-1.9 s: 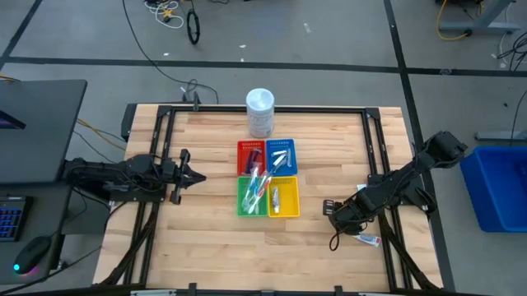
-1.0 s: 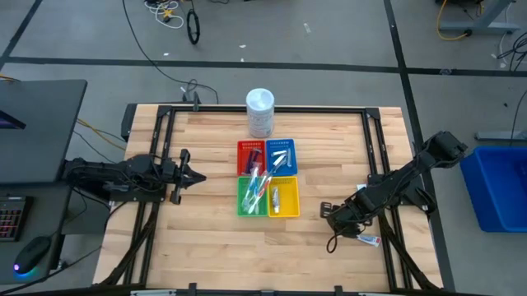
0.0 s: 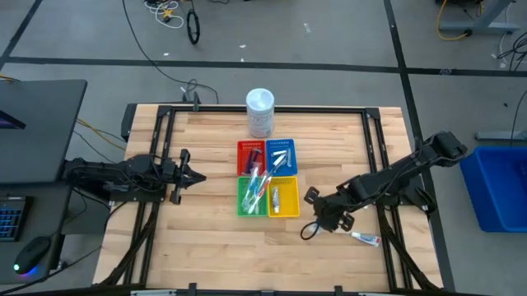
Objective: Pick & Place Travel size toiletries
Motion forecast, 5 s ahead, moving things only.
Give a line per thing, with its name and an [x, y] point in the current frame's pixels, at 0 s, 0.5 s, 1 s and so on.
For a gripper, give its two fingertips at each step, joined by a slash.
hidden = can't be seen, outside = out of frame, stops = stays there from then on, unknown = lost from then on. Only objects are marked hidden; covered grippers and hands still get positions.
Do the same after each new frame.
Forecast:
small silver-white toothpaste tube: [321, 226] [303, 216] [290, 196] [286, 194] [284, 201] [283, 206] stops
robot's right gripper: [319, 217]/[315, 214] [303, 217]/[300, 213] [287, 198]/[285, 193] [284, 197]/[282, 192] [286, 200]/[283, 190] [294, 206]/[289, 192] [306, 213]/[302, 202] [323, 226]/[319, 212] [339, 233]/[335, 219] [349, 236]/[346, 221] [358, 244]/[354, 229]

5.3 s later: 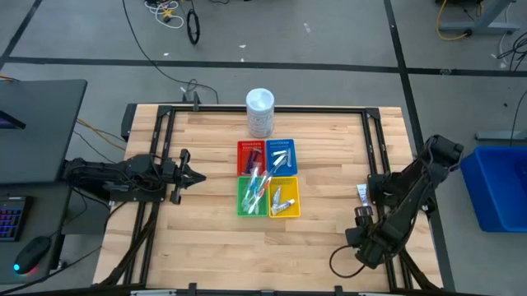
robot's right gripper: [362, 244]/[359, 228] [366, 241]/[363, 226] [368, 239]/[366, 223] [367, 242]/[365, 226] [367, 245]/[365, 230] [364, 243]/[363, 230] [362, 240]/[363, 229] [363, 237]/[363, 230] [363, 238]/[363, 233] [357, 242]/[357, 237] [326, 237]/[325, 232]

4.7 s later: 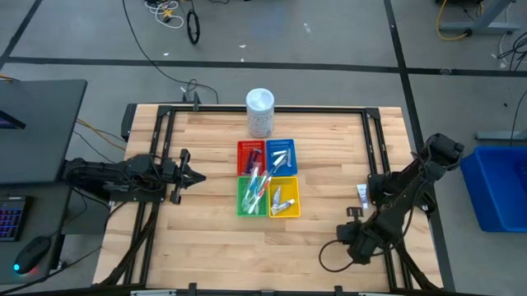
white, blue and red toothpaste tube: hidden [325, 229] [304, 210] [295, 202] [289, 198] [288, 200] [285, 202] [284, 200] stops
robot's right gripper: [347, 240]/[346, 235] [320, 233]/[319, 228] [299, 214]/[297, 210] [287, 203]/[285, 200] [286, 198]/[284, 195] [289, 197]/[286, 194] [289, 201]/[286, 198] [288, 202]/[284, 199] [287, 204]/[279, 197] [290, 201]/[283, 191] [311, 201]/[304, 192]

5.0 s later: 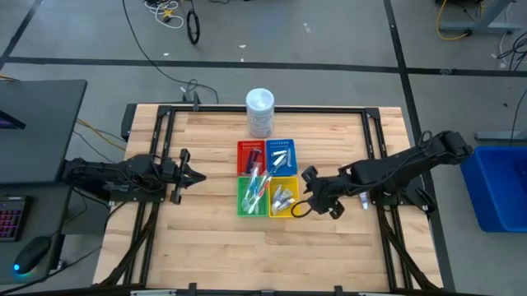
robot's right gripper: [311, 201]/[304, 192] [342, 200]/[330, 195] [360, 201]/[346, 197] [365, 199]/[353, 196] [366, 204]/[354, 201] [364, 203]/[352, 199] [350, 195]/[342, 188] [344, 191]/[340, 183] [328, 180]/[328, 173] [339, 188]/[346, 181] [350, 193]/[362, 187]

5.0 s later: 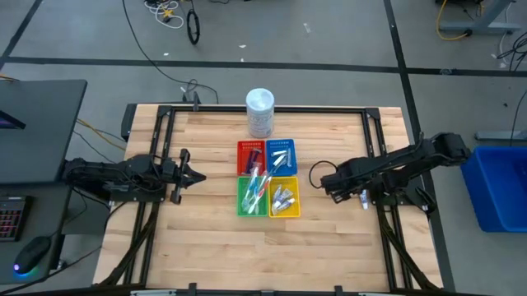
white and pale blue tube: [363, 196] [363, 196] [363, 196] hidden hidden hidden hidden hidden [328, 192] [317, 195] [302, 201]
robot's right gripper: [350, 193]/[362, 187] [348, 199]/[362, 194] [356, 201]/[370, 197] [354, 205]/[368, 202] [353, 204]/[364, 202] [346, 199]/[354, 198] [343, 198]/[349, 197] [342, 200]/[346, 199] [337, 202]/[340, 201] [324, 202]/[327, 199] [313, 207]/[313, 203]

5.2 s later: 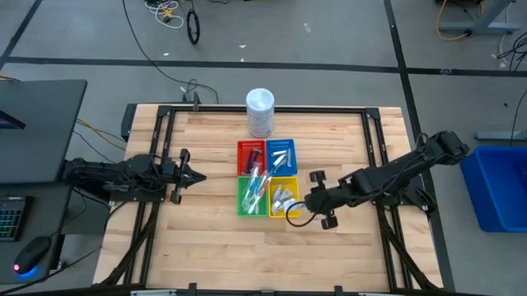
white and pale blue tube: [297, 205] [288, 201] [287, 202] [287, 202] [286, 202] [291, 201] stops
robot's right gripper: [308, 204]/[307, 200] [299, 193]/[296, 189] [293, 195]/[291, 191] [293, 195]/[290, 192] [293, 196]/[289, 191] [293, 196]/[286, 186] [292, 181]/[291, 170] [303, 187]/[302, 183] [288, 195]/[288, 193] [286, 198]/[286, 198] [302, 222]/[301, 222]

